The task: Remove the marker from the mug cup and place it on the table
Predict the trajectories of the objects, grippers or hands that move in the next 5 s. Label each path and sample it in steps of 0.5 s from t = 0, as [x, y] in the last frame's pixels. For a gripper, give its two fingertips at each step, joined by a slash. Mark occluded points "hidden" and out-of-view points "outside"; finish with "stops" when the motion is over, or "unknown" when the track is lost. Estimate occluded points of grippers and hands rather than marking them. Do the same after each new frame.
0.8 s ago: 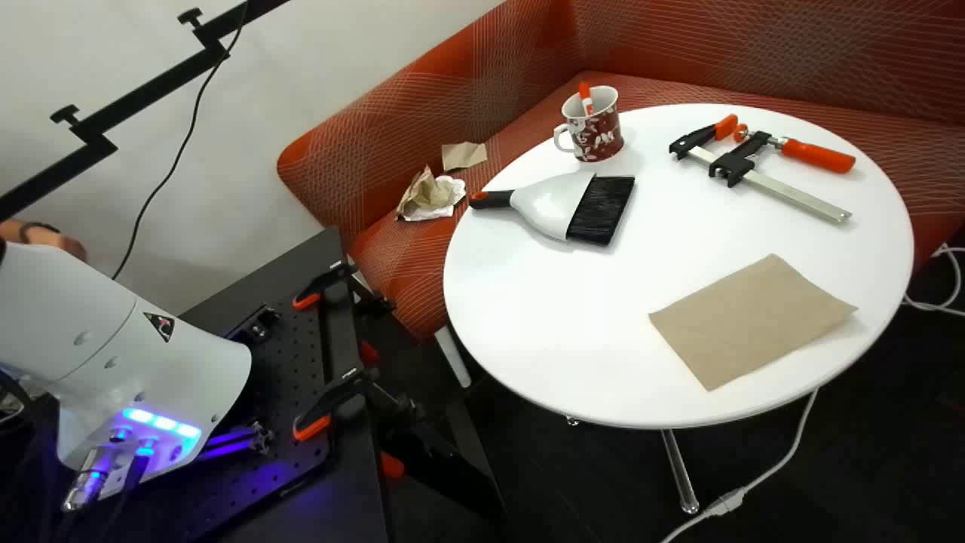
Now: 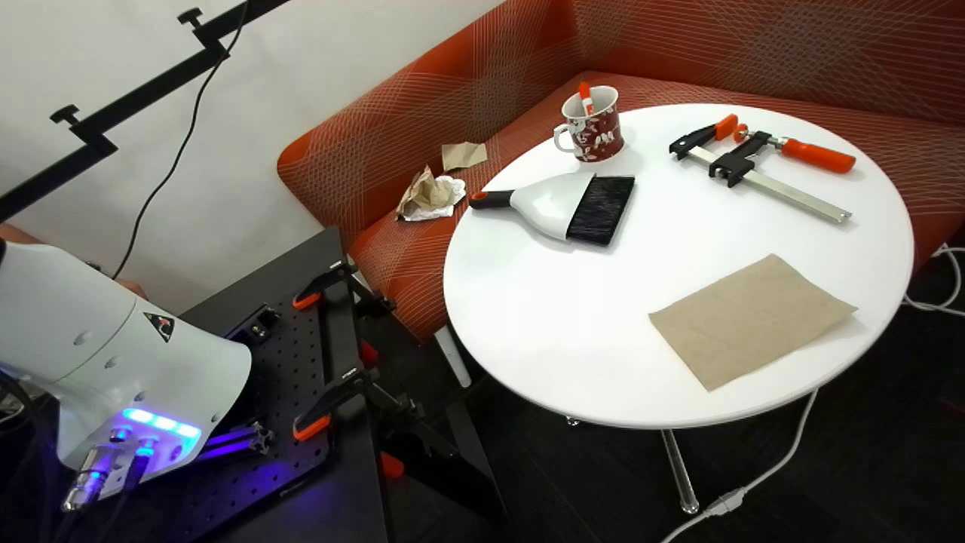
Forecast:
gripper: outside outside outside outside outside [560, 19]/[511, 18] [585, 48]/[532, 53] [595, 63]/[542, 73] [594, 69]/[542, 78] [596, 73]/[543, 85] [597, 78]/[554, 90]

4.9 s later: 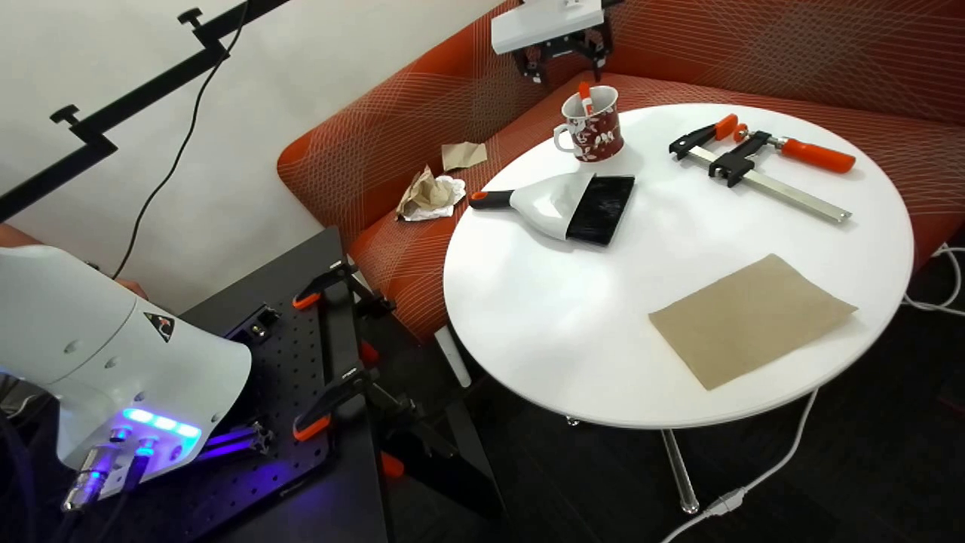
red and white marker: [591, 118] [591, 118] [591, 118] [591, 118] [594, 114] [592, 74] [585, 34] [571, 56] [535, 142] [506, 210] [503, 251]
gripper: [597, 76]/[550, 89] [597, 88]/[573, 94] [602, 96]/[577, 102] [600, 101]/[579, 106] [598, 103]/[588, 106] [599, 70]/[589, 74] outside/[580, 4] [587, 15]/[576, 19] [546, 131]/[539, 130] [513, 203]/[508, 198] [515, 245]/[511, 238]

